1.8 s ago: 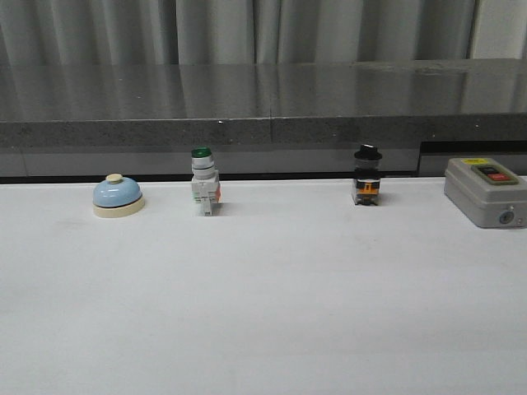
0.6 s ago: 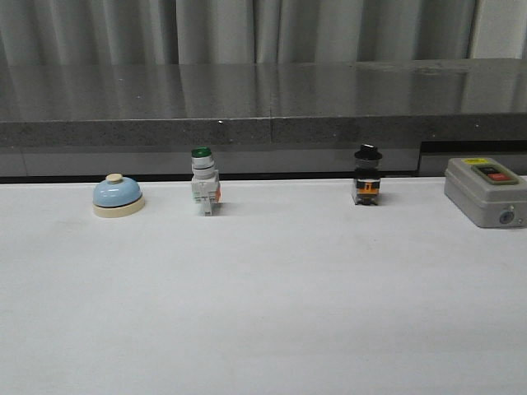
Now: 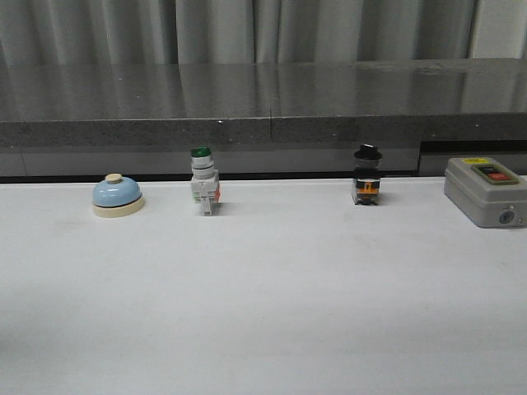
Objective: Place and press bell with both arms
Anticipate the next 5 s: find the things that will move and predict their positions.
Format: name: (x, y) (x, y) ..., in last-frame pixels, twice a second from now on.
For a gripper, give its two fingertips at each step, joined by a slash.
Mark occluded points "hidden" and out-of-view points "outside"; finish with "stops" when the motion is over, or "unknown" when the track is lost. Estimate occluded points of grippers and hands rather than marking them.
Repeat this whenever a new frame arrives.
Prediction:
blue bell with cream base: (117, 197) (117, 197) (117, 197) (117, 197) (117, 197) (117, 197) (117, 197) (117, 197) (117, 197) (117, 197) (109, 188)
robot's left gripper: outside outside (40, 142)/(98, 137) (93, 154)/(142, 155) (90, 159)/(139, 162) (84, 157)/(133, 163) (92, 160)/(139, 167) (94, 181)/(138, 190) (98, 177)/(140, 189) (107, 192)/(138, 202) (110, 190)/(136, 198)

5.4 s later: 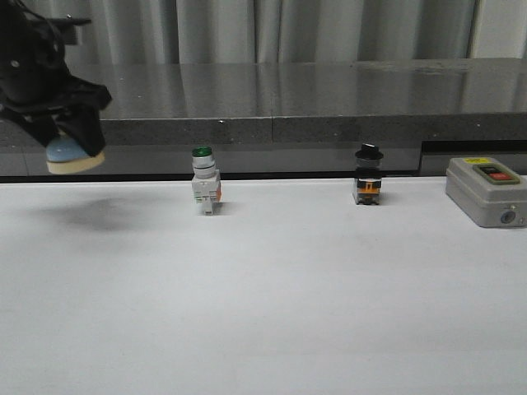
blue bell with cream base: (74, 153) (62, 101) (188, 164) (256, 235) (263, 255) (262, 259) stops
robot's left gripper: (63, 146)/(92, 148) (39, 89)/(72, 92) (190, 139)/(221, 151) (259, 230)/(287, 251) (261, 246)/(289, 268) (252, 245)/(293, 277) (196, 111)/(247, 122) outside/(16, 17) outside outside outside

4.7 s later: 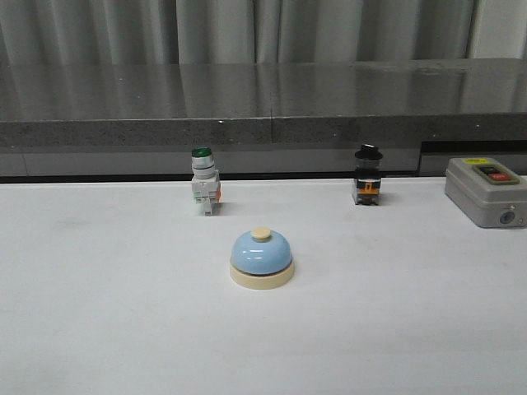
robot's right gripper: outside outside outside outside outside outside outside outside (365, 115)/(365, 115) (274, 187)/(274, 187) (255, 229)/(255, 229)

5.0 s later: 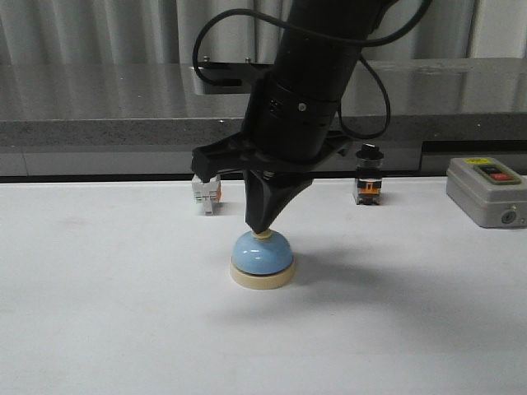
robot's right gripper: (255, 229)/(255, 229) (261, 220)/(261, 220) (268, 236)/(268, 236) (295, 119)/(295, 119) (496, 39)/(496, 39) outside outside outside outside outside outside

